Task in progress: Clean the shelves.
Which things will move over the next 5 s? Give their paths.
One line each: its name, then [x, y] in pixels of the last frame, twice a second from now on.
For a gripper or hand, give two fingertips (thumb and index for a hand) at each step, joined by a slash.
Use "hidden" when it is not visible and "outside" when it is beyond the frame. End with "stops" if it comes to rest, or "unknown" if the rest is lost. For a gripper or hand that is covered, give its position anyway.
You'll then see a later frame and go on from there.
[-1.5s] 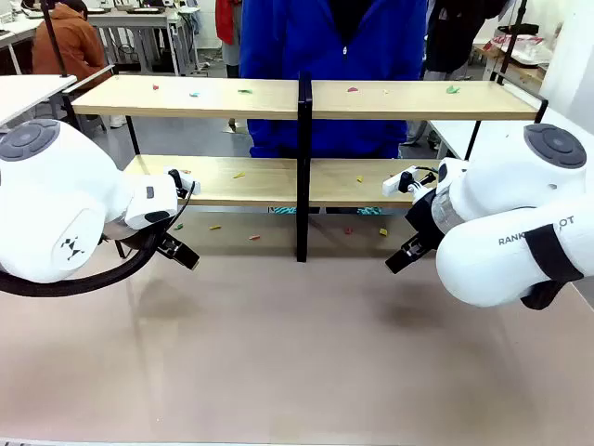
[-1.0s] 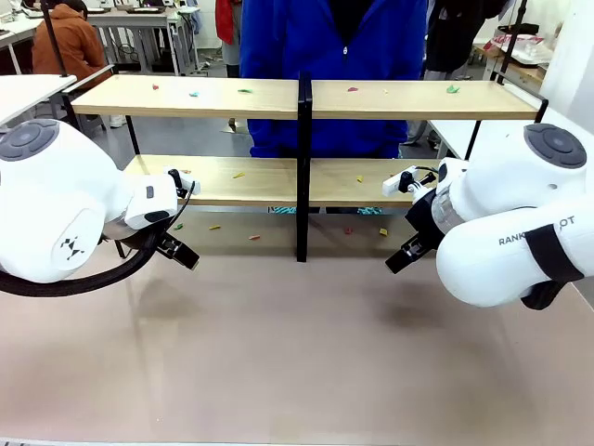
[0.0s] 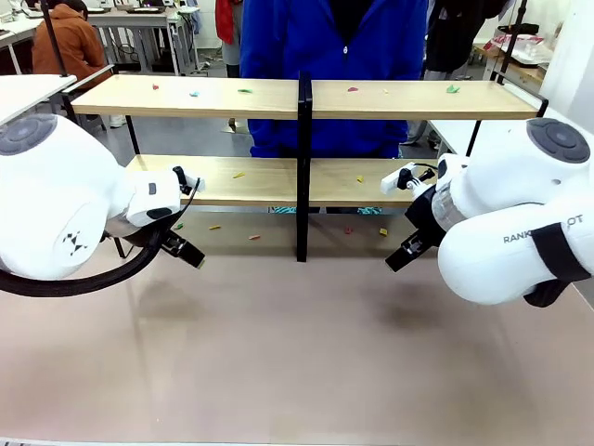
turquoise microfiber duster: [362, 206] [362, 205] [362, 205] [362, 200] [351, 188] [338, 129] [356, 32] [369, 5] [380, 3] [405, 29] [410, 36]
hand on the right: outside outside outside [385, 170]/[390, 180] [368, 153]/[375, 167] [363, 108]/[358, 125] [348, 19]/[344, 28] [372, 0]/[376, 2] [379, 1]/[383, 8] outside outside
robot's left gripper: [202, 264]/[172, 243] [142, 183]/[122, 156] [118, 165]/[101, 138] [24, 89]/[9, 75] outside outside stops
robot's right gripper: [418, 240]/[388, 263] [474, 171]/[449, 201] [521, 135]/[494, 164] [559, 86]/[528, 111] [569, 80]/[538, 105] [568, 82]/[536, 107] [561, 83]/[529, 104] [563, 70]/[524, 78] [570, 71]/[529, 77] stops

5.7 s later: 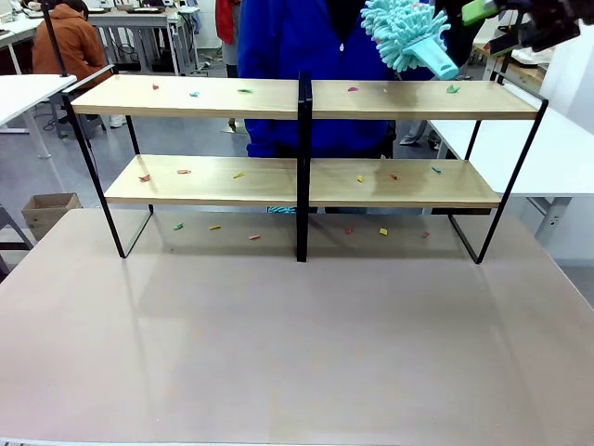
turquoise microfiber duster: [409, 36] [409, 36] [408, 36] [408, 34] [407, 34] [430, 29] [499, 29] hidden hidden hidden hidden
turquoise microfiber duster: [290, 206] [290, 206] [290, 206] [290, 206] [290, 206] [293, 207] [290, 209] hidden hidden [291, 209] [329, 183]
hand on the right: outside outside outside outside [363, 30]/[368, 39] outside [379, 204]/[382, 213] [373, 206]/[378, 213] [365, 204]/[370, 212] [357, 200]/[361, 208] [346, 162]/[349, 174]
robot's right gripper: [492, 53]/[468, 21] [465, 78]/[441, 39] [432, 74]/[412, 30] [428, 66]/[413, 37] [420, 58]/[417, 51] [432, 52]/[429, 46] outside outside outside outside outside

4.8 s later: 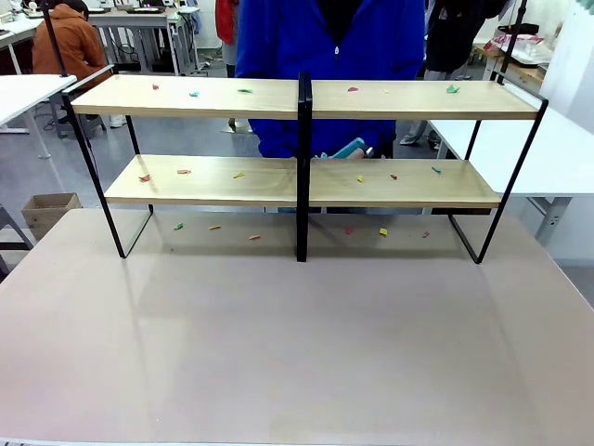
turquoise microfiber duster: hidden [575, 9] [483, 339] [445, 355] [342, 289] [320, 274] [433, 279] [529, 297] [477, 292] [425, 287] [373, 282]
turquoise microfiber duster: [314, 180] [351, 186] [343, 190] [295, 169] [271, 128] [265, 128] [253, 141] [211, 142] [196, 140] [182, 138] [167, 136]
red paper scrap: [144, 177] [144, 177] [144, 177] [144, 177] [144, 177] [144, 177] [144, 177] [144, 177] [127, 196] [109, 215] [92, 234]
orange paper scrap: [184, 172] [184, 172] [184, 172] [184, 172] [184, 172] [184, 172] [184, 172] [184, 172] [158, 197] [132, 221] [107, 246]
yellow paper scrap: [239, 175] [239, 175] [239, 175] [239, 175] [239, 175] [239, 175] [238, 175] hidden hidden hidden [91, 242]
hand on the left: outside [316, 154]/[311, 167] [322, 156]/[316, 167] [276, 138]/[265, 133] [239, 72]/[234, 80] [246, 76]/[239, 84] [253, 95]/[246, 102] [230, 98]/[221, 104] [225, 103]/[216, 111] [220, 109]/[211, 117] [215, 114]/[206, 124]
hand on the right: [346, 158]/[347, 171] [346, 168]/[352, 179] [353, 166]/[358, 177] outside outside outside outside outside outside outside outside
robot's right gripper: outside outside outside [584, 354]/[588, 362] [387, 296]/[383, 300] [365, 285]/[360, 287] [503, 296]/[500, 299] outside outside outside [414, 310]/[408, 314]

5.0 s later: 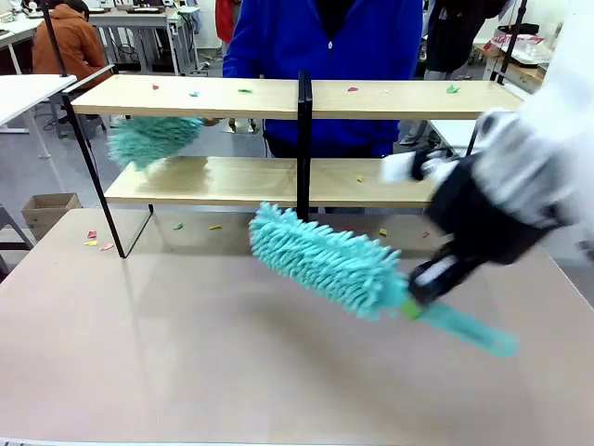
turquoise microfiber duster: [373, 282] [357, 310] [401, 331] [342, 294] [294, 283] [278, 274] [279, 260] [285, 251] [267, 251] [237, 249] [216, 250]
turquoise microfiber duster: [167, 136] [256, 185] [252, 206] hidden hidden hidden hidden hidden [337, 93] [358, 34] [372, 46]
hand on the left: [215, 114]/[206, 124] [245, 151]/[238, 160] outside [252, 205]/[246, 211] [256, 206]/[248, 212] outside outside [291, 152]/[283, 160] [303, 80]/[298, 90] [328, 41]/[323, 54] [350, 40]/[345, 53]
robot's right gripper: [414, 310]/[408, 314] [391, 332]/[386, 336] [448, 352]/[443, 357] [382, 318]/[376, 321] [319, 303]/[313, 305] [304, 296]/[297, 297] [286, 275]/[280, 275] [297, 267]/[291, 266] [280, 269]/[274, 268] [242, 267]/[237, 267] [224, 262]/[218, 262]

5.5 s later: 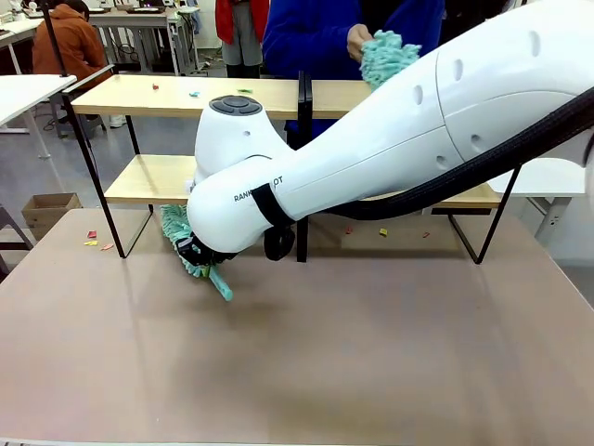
turquoise microfiber duster: [194, 251] [197, 265] [212, 321] [216, 289] [250, 264] hidden hidden hidden hidden hidden hidden
turquoise microfiber duster: [385, 58] [422, 58] hidden hidden [432, 52] hidden hidden hidden hidden [277, 208] [289, 189]
yellow paper scrap: hidden hidden [128, 359] [123, 369] stops
hand on the left: [372, 40]/[368, 53] [407, 44]/[400, 54] [422, 42]/[416, 52] outside [396, 48]/[403, 59] [368, 84]/[372, 94] [321, 144]/[321, 153] [275, 204]/[269, 212] outside outside outside
robot's right gripper: [209, 272]/[203, 273] [227, 275]/[222, 278] [268, 315]/[266, 319] [272, 302]/[269, 305] [314, 289]/[311, 291] [411, 267]/[410, 269] outside outside outside stops

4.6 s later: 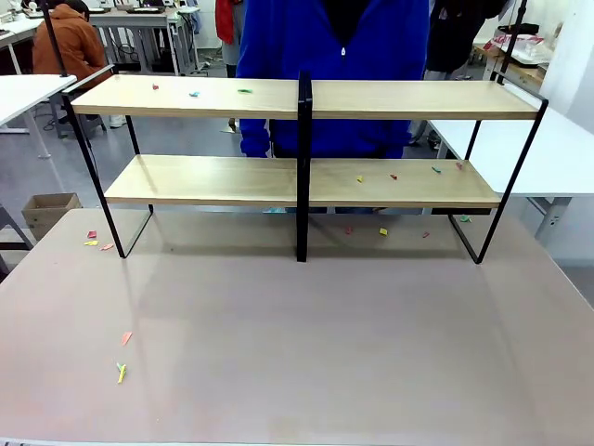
turquoise microfiber duster: hidden hidden hidden [551, 261] [548, 288] [552, 268] [563, 273] [573, 278] [568, 297] [560, 310] [544, 294]
turquoise microfiber duster: [277, 208] [292, 184] [307, 160] [322, 142] [336, 146] [368, 146] [393, 145] [417, 144] [457, 146] [430, 138] [364, 180]
pink paper scrap: [459, 165] [459, 165] [459, 165] [459, 165] [459, 165] [459, 165] [459, 165] [459, 165] hidden [474, 230] [474, 230]
yellow paper scrap: [359, 178] [359, 178] [359, 178] [359, 178] [359, 178] hidden hidden hidden hidden [488, 223] [488, 223]
hand on the left: outside outside outside [325, 94]/[317, 103] [334, 107]/[326, 121] [354, 111]/[346, 124] [375, 112]/[368, 124] [397, 112]/[390, 124] [427, 114]/[420, 127] [387, 113]/[379, 123] [333, 149]/[325, 158]

